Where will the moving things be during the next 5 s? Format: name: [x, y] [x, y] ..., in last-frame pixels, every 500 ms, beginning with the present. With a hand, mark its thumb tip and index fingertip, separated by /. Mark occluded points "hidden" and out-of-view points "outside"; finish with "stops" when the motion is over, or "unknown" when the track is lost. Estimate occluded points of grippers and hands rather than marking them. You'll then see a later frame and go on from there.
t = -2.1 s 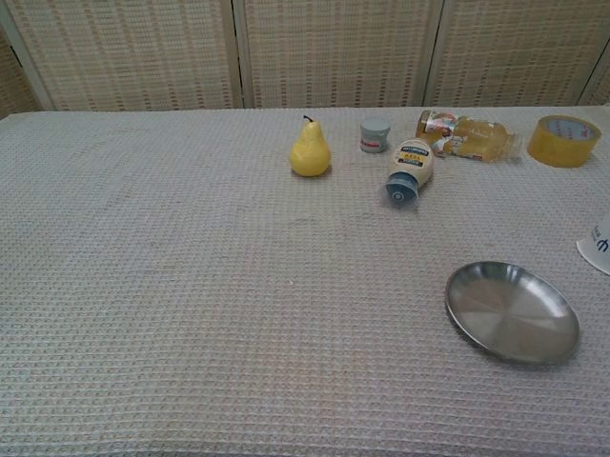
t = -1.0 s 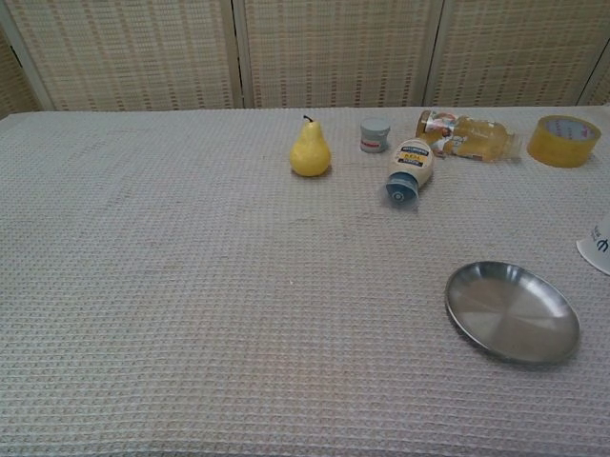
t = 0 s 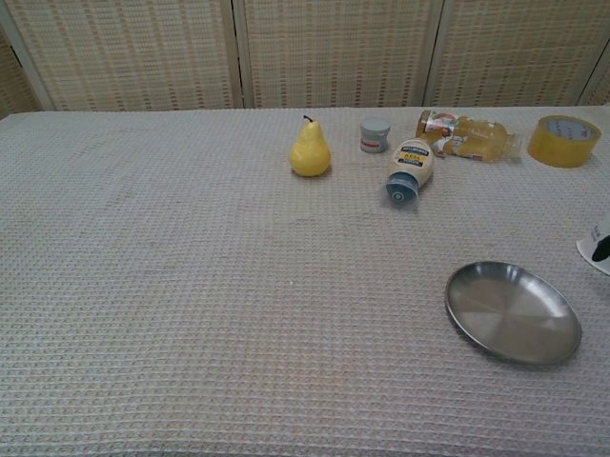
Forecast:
white die: hidden hidden hidden hidden hidden hidden hidden hidden [542, 286] [520, 302] [515, 314]
right robot hand: [608, 300]/[594, 259] [608, 303]/[608, 281] [608, 302]/[608, 282] [608, 301]/[608, 278] outside outside outside [596, 289]/[593, 274] [557, 293]/[535, 261] [566, 274]/[539, 232] [597, 231]/[577, 186]

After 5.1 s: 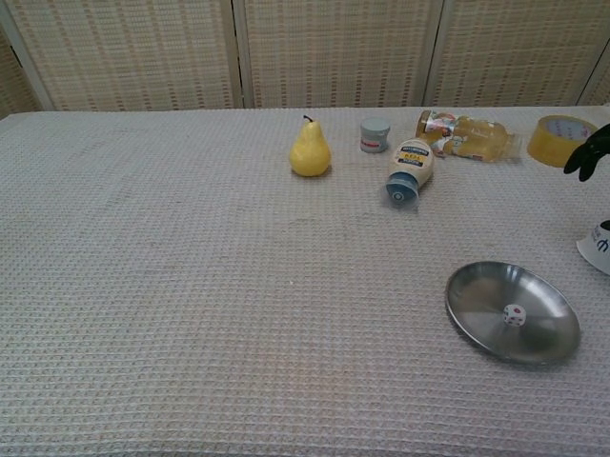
white paper cup with blue logo: [606, 240] [606, 240] [606, 240] [606, 238] [599, 226] [572, 223] [535, 255] [520, 273] [504, 280] [513, 271] [513, 277]
round steel plate: [513, 312] [513, 312] [513, 312] [513, 312] [513, 312] [513, 312] [513, 312] [513, 312] [511, 308] [514, 297] [514, 295]
right robot hand: [601, 226]/[582, 180] [608, 235]/[600, 193] [608, 228]/[604, 187] [608, 228]/[608, 199] [606, 222]/[604, 201] [580, 221]/[572, 198] [540, 250]/[527, 228] [518, 274]/[504, 253] [501, 281]/[488, 261] [506, 274]/[494, 257] [503, 281]/[491, 266]

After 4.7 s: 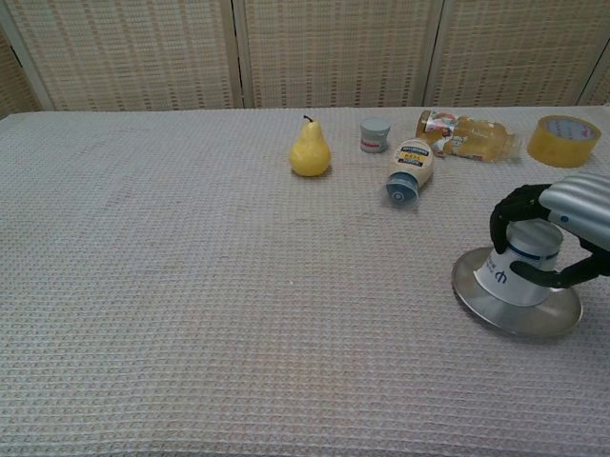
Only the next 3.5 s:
white paper cup with blue logo: [520, 264] [506, 288] [524, 262] [529, 260] [518, 276] [540, 245] [596, 222] [595, 231]
right robot hand: [512, 267]/[500, 252] [496, 294]/[483, 278] [511, 268]/[499, 253] [514, 266]/[503, 253] [503, 279]/[492, 263] [523, 251]/[513, 233] [592, 225]/[583, 207] [607, 253]/[573, 173]

